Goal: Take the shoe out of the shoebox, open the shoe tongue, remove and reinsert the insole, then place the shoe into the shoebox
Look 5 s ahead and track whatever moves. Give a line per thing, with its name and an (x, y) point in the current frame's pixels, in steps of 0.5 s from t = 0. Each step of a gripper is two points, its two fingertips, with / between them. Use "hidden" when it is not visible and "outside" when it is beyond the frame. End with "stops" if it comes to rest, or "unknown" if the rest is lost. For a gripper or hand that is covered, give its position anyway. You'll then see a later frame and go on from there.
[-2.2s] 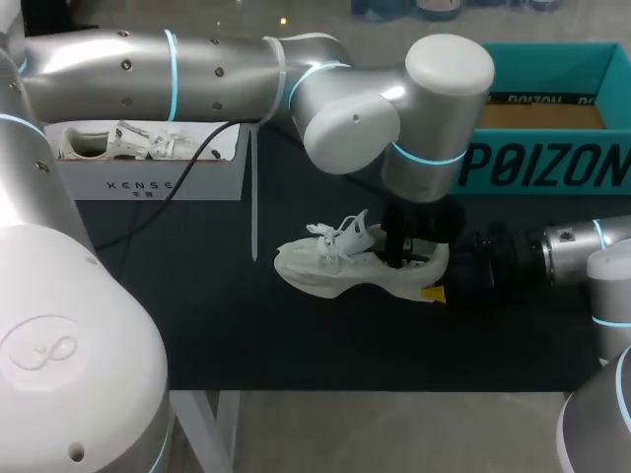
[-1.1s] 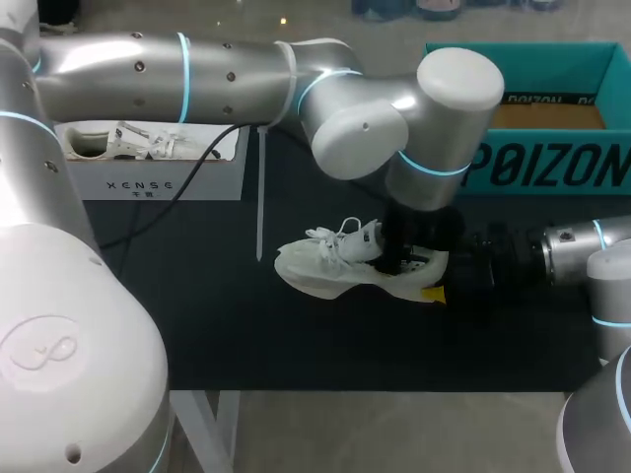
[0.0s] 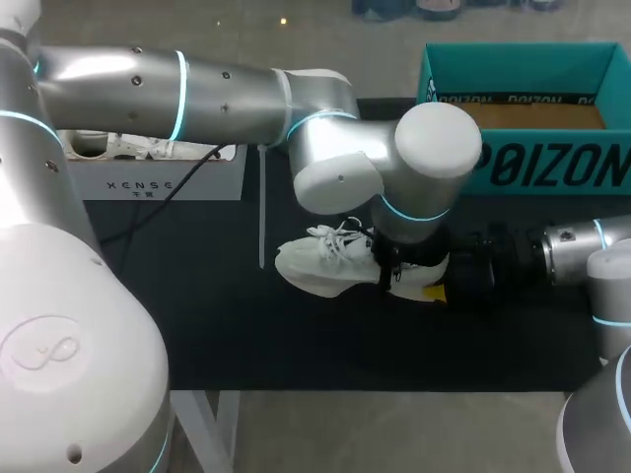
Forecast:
blue insole: hidden hidden (366, 269) (366, 269) (366, 269) (371, 261) (374, 256) (374, 257) (373, 257) (378, 251) (431, 206)
robot's left gripper: (380, 268)/(379, 272) (383, 261)/(383, 262) (381, 245)/(381, 246) (378, 235)/(378, 236) (385, 236)/(385, 237) (415, 242)/(415, 242) (422, 239)/(421, 248) (419, 239)/(419, 251) (421, 244)/(422, 248) (427, 239)/(427, 242) (453, 190)/(454, 192)

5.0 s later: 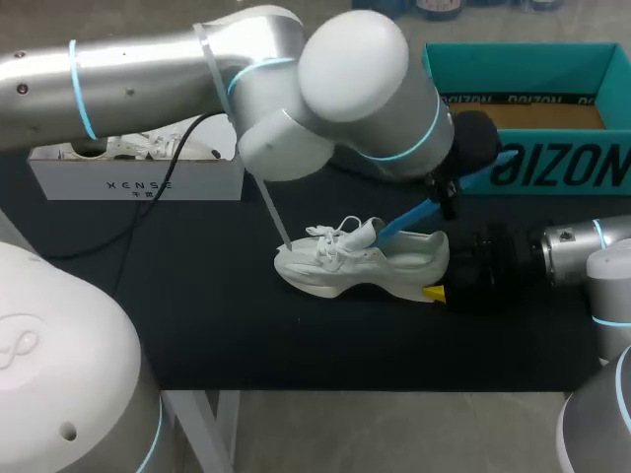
blue insole: (431, 206) (423, 170) (418, 142) (415, 129) (405, 117) (367, 114) (331, 109) (303, 101) stops
robot's left gripper: (453, 190)/(454, 192) (434, 145)/(435, 147) (422, 131)/(423, 133) (420, 119)/(420, 121) (411, 103)/(412, 105) (368, 95)/(369, 97) (329, 92)/(329, 93) (297, 84)/(297, 85) stops
robot's right gripper: (424, 292)/(422, 259) (424, 292)/(422, 259) (424, 292)/(422, 259) (424, 292)/(422, 259) (424, 292)/(422, 259) (424, 292)/(422, 259) (424, 292)/(422, 259) (424, 292)/(422, 259) (424, 292)/(422, 259) (430, 292)/(429, 256) (461, 287)/(460, 249)

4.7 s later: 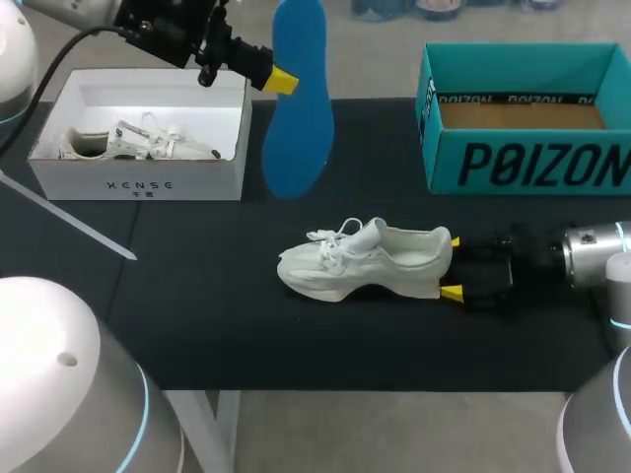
robot's right gripper: (441, 291)/(440, 255) (473, 279)/(472, 240) (483, 263)/(481, 222) (488, 252)/(485, 210) (491, 248)/(488, 205) stops

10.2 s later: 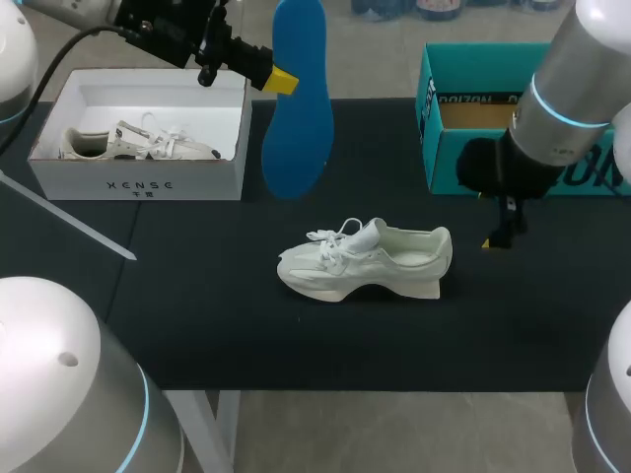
white sneaker: (367, 263) (367, 263) (367, 263) (367, 263) (367, 263) (367, 263) (367, 263) (367, 263) (371, 260) (389, 250) (392, 247)
blue insole: (299, 101) (302, 101) (320, 102) (326, 101) stops
robot's left gripper: (293, 85)/(293, 86) (295, 86)/(295, 87) (314, 85)/(314, 86) (323, 85)/(323, 86) stops
robot's right gripper: (489, 247)/(486, 201) (489, 246)/(486, 201) (489, 246)/(486, 201) (489, 246)/(486, 201) (459, 239)/(455, 195) (427, 239)/(427, 199) (418, 251)/(417, 212) (414, 250)/(414, 235) (413, 236)/(413, 234) (436, 217)/(435, 215) (436, 214)/(436, 211)

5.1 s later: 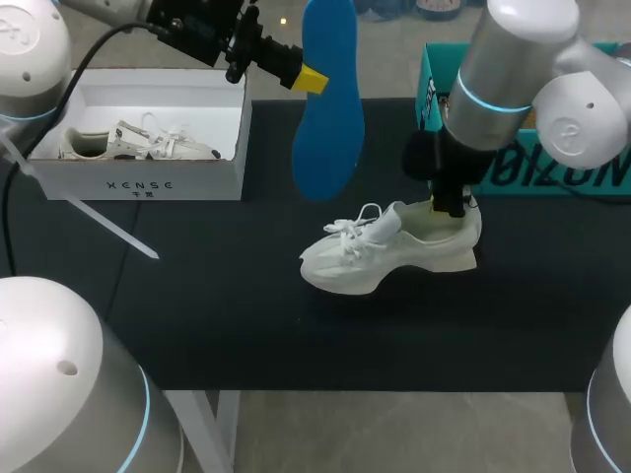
white sneaker: (391, 246) (401, 248) (407, 238) (413, 230) (409, 250) (403, 257) stops
robot's right gripper: (436, 214)/(436, 211) (452, 233)/(452, 231) (456, 253)/(458, 252) (459, 256)/(461, 255) (450, 280)/(453, 280) (439, 288)/(442, 289) (436, 286)/(439, 287) (420, 277)/(447, 281) (428, 254)/(478, 261) (432, 254)/(482, 261) (450, 237)/(497, 248)

